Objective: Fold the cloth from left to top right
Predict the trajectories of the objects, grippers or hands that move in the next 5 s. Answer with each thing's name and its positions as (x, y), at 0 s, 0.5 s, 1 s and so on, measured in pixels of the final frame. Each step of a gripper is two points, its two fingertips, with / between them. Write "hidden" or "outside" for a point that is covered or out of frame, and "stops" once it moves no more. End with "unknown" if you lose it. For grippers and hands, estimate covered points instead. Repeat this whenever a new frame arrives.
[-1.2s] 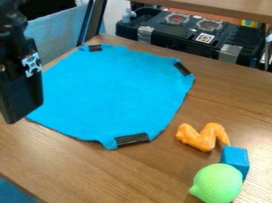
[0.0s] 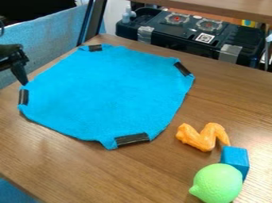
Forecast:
blue cloth with black taped corners: (108, 92) (108, 92) (106, 92) (105, 92) (99, 92) (92, 92) (105, 90) (116, 88) (122, 86) (127, 84) (127, 87)
black robot gripper: (26, 84)/(0, 98) (30, 89)/(1, 102) (27, 93)/(7, 102) (23, 97)/(12, 102) (17, 89)/(11, 91) (19, 63)/(13, 65) (65, 53)/(60, 55) (107, 49)/(102, 50) (134, 51)/(129, 53) (155, 52)/(147, 55) (154, 46)/(133, 54)

